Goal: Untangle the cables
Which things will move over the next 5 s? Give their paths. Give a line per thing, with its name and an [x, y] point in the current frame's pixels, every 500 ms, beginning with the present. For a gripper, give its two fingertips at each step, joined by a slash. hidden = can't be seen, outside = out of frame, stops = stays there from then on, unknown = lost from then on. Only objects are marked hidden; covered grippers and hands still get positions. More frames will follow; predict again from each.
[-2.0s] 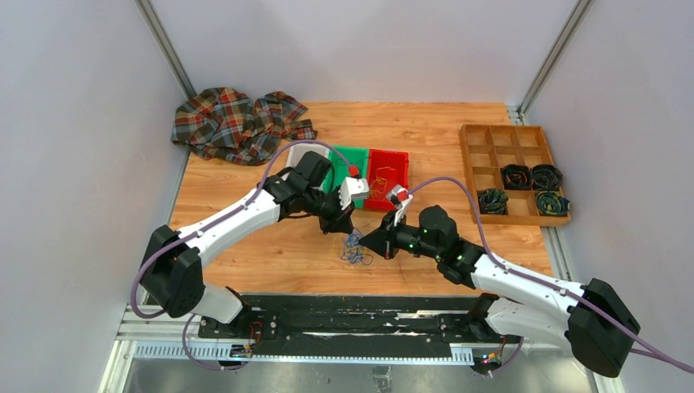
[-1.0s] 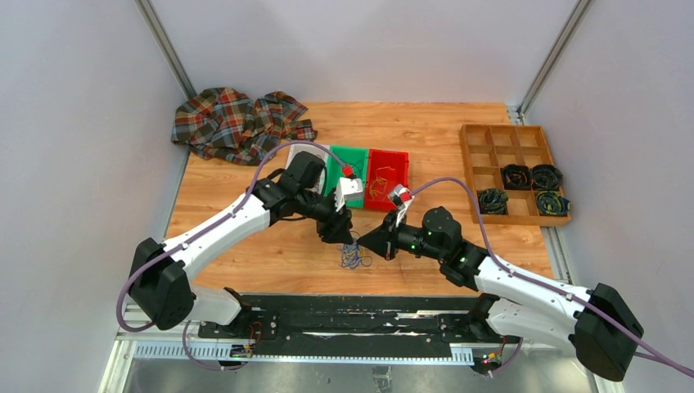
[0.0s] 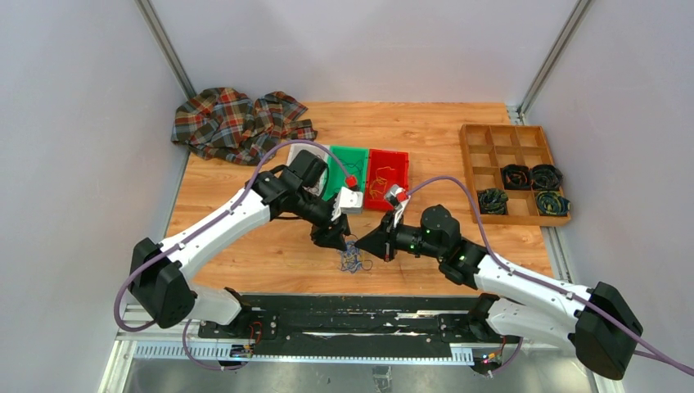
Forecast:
tangled cable bundle: [352, 258] [351, 261] [350, 257] [344, 251] [334, 255] [325, 264] [327, 267] [334, 275] [339, 281] [338, 258] [346, 257]
dark blue cable: [352, 257] [351, 259] [349, 255] [343, 250] [335, 253] [326, 261] [327, 262] [332, 258] [336, 247] [337, 231] [342, 222]
robot's left gripper: [349, 235]/[347, 249] [356, 233]/[356, 237] [353, 239]/[353, 239] [342, 242]/[342, 242] [335, 231]/[335, 231] [334, 237]/[334, 238] [336, 236]/[336, 236] [336, 226]/[336, 226] [330, 207]/[330, 207] [338, 201]/[338, 201] [337, 191]/[337, 191]
robot's right gripper: [355, 245]/[355, 244] [353, 243]/[353, 243] [353, 241]/[353, 240] [354, 240]/[355, 239] [356, 230]/[365, 218] [332, 245]/[342, 224] [315, 242]/[326, 219] [327, 240]/[340, 226] [359, 244]/[375, 230] [342, 240]/[355, 216] [321, 241]/[325, 231]

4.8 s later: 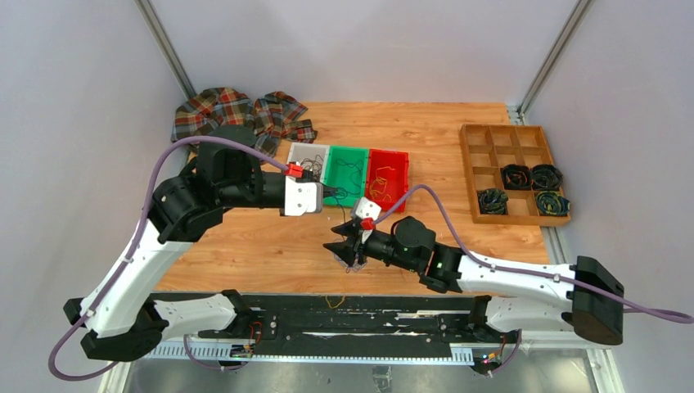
tangled cable bundle: [348, 258] [343, 253] [352, 256] [354, 258] [369, 263] [381, 266] stops
dark blue cable: [345, 226] [336, 214] [330, 176] [316, 146] [308, 122] [293, 70] [214, 81] [314, 141] [304, 122] [344, 122] [343, 117]
robot's left gripper: [337, 193]/[337, 193] [333, 178]/[333, 178] [312, 101]/[312, 101] [281, 39]/[281, 39] [244, 7]/[244, 7] outside outside [268, 44]/[268, 44] [304, 55]/[304, 55] [324, 53]/[324, 53] [345, 49]/[345, 49]
robot's right gripper: [323, 244]/[330, 230] [327, 247]/[330, 242] [345, 250]/[348, 247] [355, 257]/[358, 253] [369, 257]/[370, 256] [385, 260]/[386, 259] [383, 256]/[398, 247] [369, 240]/[389, 224] [351, 224]/[371, 208] [367, 216]/[389, 203] [376, 214]/[398, 202]

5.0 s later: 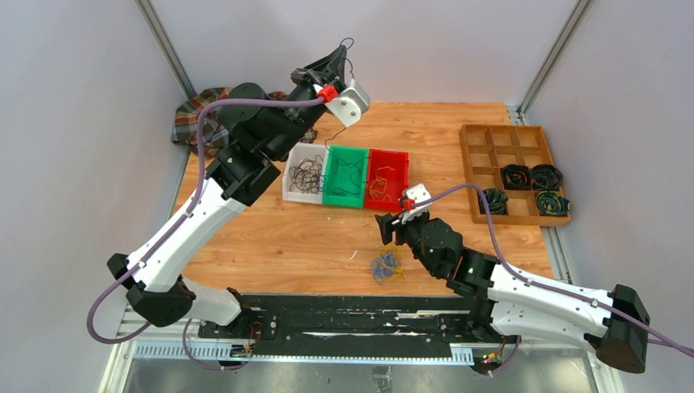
dark blue cable: [343, 116] [343, 114] [348, 112] [345, 118] [346, 136] [346, 155] [347, 174] stops
robot's left gripper: [346, 48]/[346, 48] [325, 32]/[325, 32] [336, 25]/[336, 25] [339, 33]/[339, 33] [347, 102]/[347, 102] [349, 128]/[349, 128] [335, 141]/[335, 141] [343, 133]/[343, 133] [348, 135]/[348, 135] [338, 138]/[338, 138] [337, 154]/[337, 154]
robot's right gripper: [376, 214]/[398, 203] [381, 220]/[403, 209] [387, 224]/[408, 213] [388, 223]/[409, 213] [392, 222]/[413, 213] [391, 219]/[413, 210] [361, 202]/[379, 193] [336, 182]/[354, 170] [338, 165]/[344, 163] [347, 168]/[347, 168] [341, 177]/[355, 168]

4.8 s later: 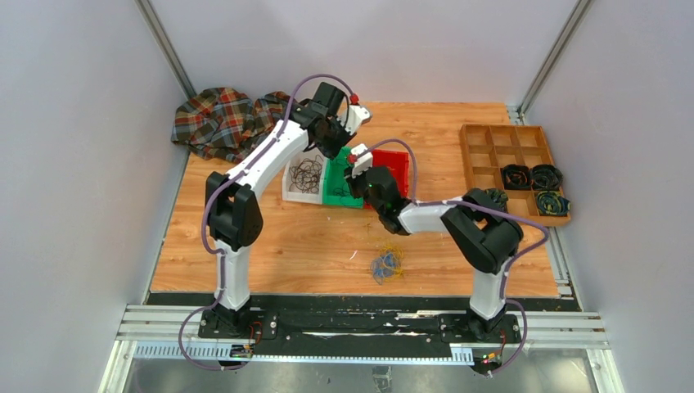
robot's left gripper: [337, 155]/[337, 155] [335, 158]/[335, 158] [344, 165]/[346, 167] [337, 155]/[351, 178] [348, 206]/[352, 229] [355, 195]/[359, 208] [351, 185]/[351, 186] [351, 185]/[352, 185] [347, 162]/[359, 184] [322, 135]/[341, 161] [313, 166]/[330, 192]
robot's right gripper: [344, 175]/[348, 172] [355, 186]/[372, 175] [375, 195]/[391, 186] [378, 198]/[395, 189] [386, 200]/[403, 192] [397, 206]/[406, 202] [401, 204]/[404, 203] [401, 205]/[403, 205] [396, 210]/[411, 204] [385, 248]/[399, 240] [394, 250]/[405, 246]

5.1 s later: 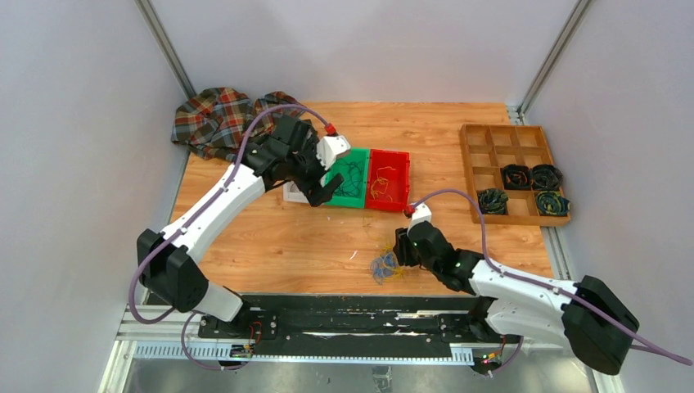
tangled cable bundle: [386, 266] [374, 260] [363, 261] [356, 260] [359, 253] [340, 240] [347, 241] [344, 233] [341, 233] [338, 232] [341, 239]
robot's left gripper: [315, 172]/[332, 198] [328, 186]/[339, 211] [342, 201]/[345, 230] [354, 216]/[355, 231] [351, 221]/[351, 221] [346, 202]/[346, 202] [347, 189]/[347, 189] [346, 192]/[346, 192] [345, 194]/[345, 194] [345, 195]/[345, 195] [317, 236]/[317, 238]
robot's right gripper: [394, 248]/[405, 245] [385, 231]/[386, 230] [371, 226]/[372, 225] [365, 230]/[365, 229] [373, 228]/[374, 227] [389, 231]/[398, 226] [349, 226]/[362, 210] [337, 221]/[350, 206] [341, 223]/[353, 207] [338, 211]/[339, 210] [371, 182]/[371, 181]

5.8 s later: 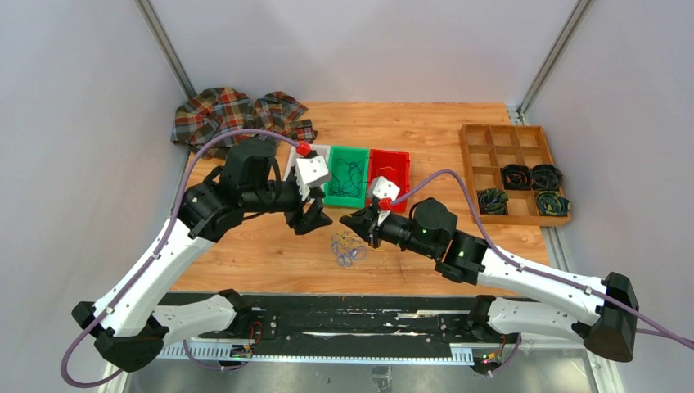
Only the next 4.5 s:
tangled cable bundle: [347, 250] [337, 255] [337, 254] [338, 250] [341, 252] [342, 257] [341, 255] [338, 244] [333, 229] [326, 211]
robot's left gripper: [325, 198]/[333, 221] [337, 215]/[340, 230] [334, 228]/[334, 229] [334, 220]/[334, 221] [328, 206]/[331, 225] [334, 229]/[334, 236] [334, 226]/[334, 226] [330, 215]/[330, 215] [327, 197]/[327, 197] [320, 188]/[320, 188]
robot's right gripper: [339, 220]/[340, 219] [330, 227]/[331, 226] [329, 229]/[329, 229] [330, 222]/[331, 221] [332, 236]/[332, 235] [330, 238]/[330, 237] [329, 238]/[329, 237] [333, 210]/[343, 199] [348, 209]/[364, 197] [331, 208]/[352, 189]

